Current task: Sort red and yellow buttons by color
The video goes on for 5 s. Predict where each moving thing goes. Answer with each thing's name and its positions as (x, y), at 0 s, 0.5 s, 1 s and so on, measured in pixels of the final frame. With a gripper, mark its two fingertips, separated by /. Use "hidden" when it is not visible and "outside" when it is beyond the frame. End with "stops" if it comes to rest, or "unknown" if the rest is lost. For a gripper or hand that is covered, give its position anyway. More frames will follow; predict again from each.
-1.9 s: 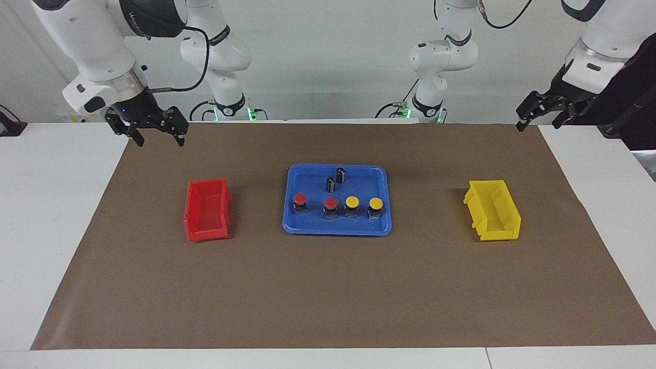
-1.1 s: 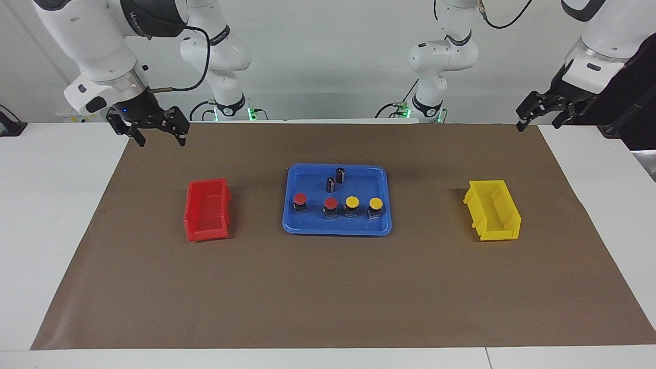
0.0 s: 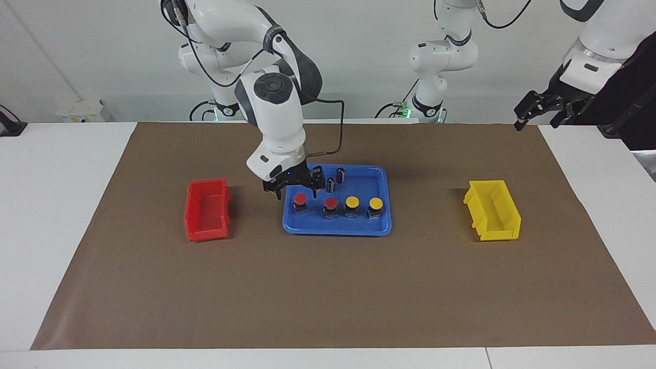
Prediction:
red button: (300, 203) (300, 203) (300, 203) (301, 202) (298, 201) (261, 195) (209, 198) (205, 201) (210, 199) stops
robot's left gripper: (520, 127)/(553, 124) (515, 127)/(548, 124) (510, 126)/(543, 123) (510, 126)/(542, 124) (480, 145)/(515, 145) (397, 180)/(428, 179) (374, 201)/(401, 200) (369, 201)/(395, 200) (365, 203)/(390, 202) (368, 205)/(384, 204) (369, 206)/(383, 205)
robot's right gripper: (280, 198)/(313, 197) (284, 203)/(313, 201) (292, 201)/(316, 199) (293, 202)/(311, 200) (295, 202)/(307, 201) (246, 192)/(261, 191) (190, 195)/(204, 193) (196, 200)/(209, 198) (203, 197)/(215, 195) stops

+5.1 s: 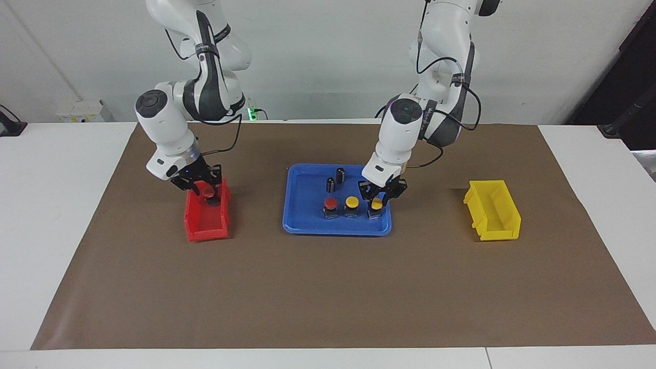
red button: (330, 207) (330, 207) (330, 207) (330, 207) (330, 207) (330, 207) (330, 207) (329, 208) (299, 205) (211, 204) (205, 216)
yellow button: (375, 208) (375, 207) (427, 192) (503, 193) (494, 197) (489, 198) stops
robot's left gripper: (369, 206)/(383, 205) (368, 205)/(380, 204) (428, 183)/(442, 183) (507, 188)/(520, 189) (490, 192)/(503, 193) (483, 193)/(495, 194) (482, 193)/(497, 194) (489, 191)/(509, 191) (419, 185)/(446, 182) (357, 197)/(381, 191) (342, 206)/(364, 200)
robot's right gripper: (198, 194)/(215, 191) (204, 189)/(225, 186) (243, 189)/(265, 186) (319, 199)/(339, 199) (319, 207)/(338, 207) (319, 209)/(338, 208) (320, 208)/(339, 208) (323, 208)/(336, 208) (307, 206)/(321, 206) (203, 202)/(219, 200) (195, 215)/(209, 213)

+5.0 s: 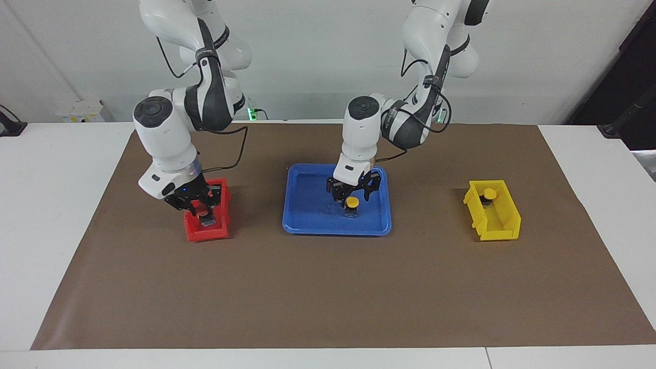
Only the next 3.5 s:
yellow button: (352, 206) (354, 207) (395, 206) (463, 212) (499, 216) (499, 218) stops
robot's left gripper: (343, 206)/(365, 200) (348, 207)/(359, 204) (375, 205)/(388, 201) (478, 213)/(492, 212) (504, 211)/(517, 210) (498, 216)/(509, 214) stops
robot's right gripper: (195, 214)/(209, 213) (195, 215)/(209, 213) (200, 214)/(213, 212) (199, 213)/(215, 211) (192, 208)/(214, 205) (173, 186)/(207, 182) (151, 156)/(189, 152) (128, 156)/(166, 154)

